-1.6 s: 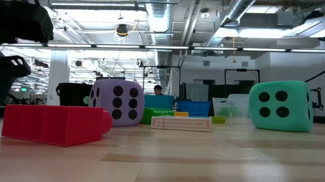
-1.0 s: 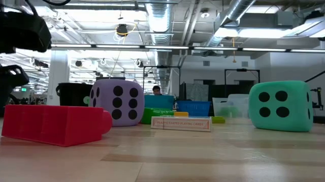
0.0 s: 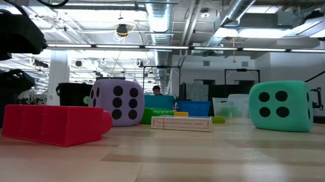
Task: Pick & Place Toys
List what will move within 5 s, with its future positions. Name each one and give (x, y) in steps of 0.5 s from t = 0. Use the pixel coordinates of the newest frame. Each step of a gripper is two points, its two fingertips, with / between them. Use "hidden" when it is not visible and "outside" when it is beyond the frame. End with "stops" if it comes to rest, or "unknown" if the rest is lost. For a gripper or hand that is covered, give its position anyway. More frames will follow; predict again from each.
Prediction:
robot's left gripper: (5, 127)/outside (4, 125)/outside (0, 135)/outside outside outside outside outside outside outside outside outside

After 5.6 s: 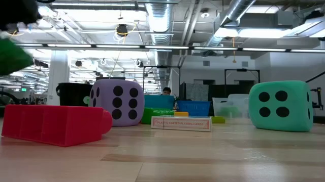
purple foam die: (116, 103) (116, 103) (116, 103) (116, 103) (116, 103) (116, 103) (116, 103) (116, 103) (114, 102) (108, 101) (107, 101)
dark green toy brick: (9, 57) (92, 30) (123, 49) (136, 74) (143, 82) hidden hidden hidden hidden hidden hidden
robot's left gripper: outside (98, 34)/(99, 24) (123, 54)/(127, 48) (133, 88)/(138, 82) (138, 82)/(144, 72) (138, 62)/(140, 43) (124, 75)/(123, 61) (115, 103)/(117, 98) (118, 100)/(118, 99) (102, 90)/(102, 90) (119, 95)/(118, 95)

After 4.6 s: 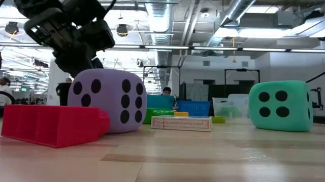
robot's left gripper: (99, 88)/(99, 88) (119, 95)/(119, 95) (119, 94)/(114, 94) (125, 94)/(115, 96) (132, 97)/(122, 100) (130, 112)/(119, 116) (123, 114)/(110, 114) (114, 121)/(106, 122) (115, 121)/(115, 121) (120, 119)/(116, 120) (128, 113)/(114, 119)

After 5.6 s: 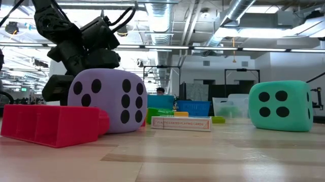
large red toy brick: (54, 125) (51, 126) (48, 126) (44, 127) (42, 127) (40, 127) stops
purple foam die: (107, 101) (110, 101) (112, 101) (114, 101) (119, 101) (123, 101) (128, 101) stops
robot's left gripper: (120, 119)/(101, 123) (123, 107)/(100, 111) (126, 98)/(102, 100) (125, 119)/(103, 119) (130, 114)/(112, 109) (118, 122)/(105, 121) (120, 123)/(120, 123) (138, 91)/(137, 89) (124, 103)/(120, 104) (133, 106)/(129, 114) (137, 101)/(135, 108)
robot's right gripper: outside outside outside outside outside outside outside outside outside/(171, 2) stops

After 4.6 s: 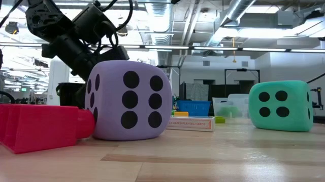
robot's left gripper: (135, 104)/(131, 111) (138, 100)/(135, 107) (139, 99)/(137, 105) (136, 112)/(138, 118) (133, 111)/(141, 113) (137, 112)/(144, 111) (143, 109)/(145, 108) (144, 109)/(144, 109) (142, 75)/(142, 75) (133, 51)/(133, 51) (107, 75)/(105, 73)
robot's right gripper: outside/(173, 3) outside/(173, 3) outside/(172, 3) outside/(173, 0) outside outside outside outside outside/(173, 0) outside outside

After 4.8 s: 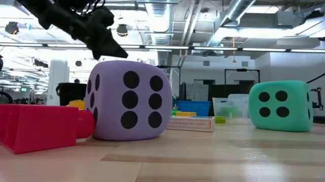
yellow studded toy brick: (78, 109) hidden hidden hidden hidden hidden hidden (60, 114) (61, 107) (68, 69) (53, 17)
robot's left gripper: (127, 57)/(127, 56) (83, 95)/(77, 88) (80, 98)/(85, 88) (59, 104)/(79, 93) (44, 116)/(71, 107) (44, 121)/(73, 114) (45, 121)/(70, 116) (47, 121)/(58, 119) (49, 118)/(60, 116) (63, 79)/(72, 72) outside
robot's right gripper: outside outside outside outside outside outside outside outside outside outside/(155, 2) outside

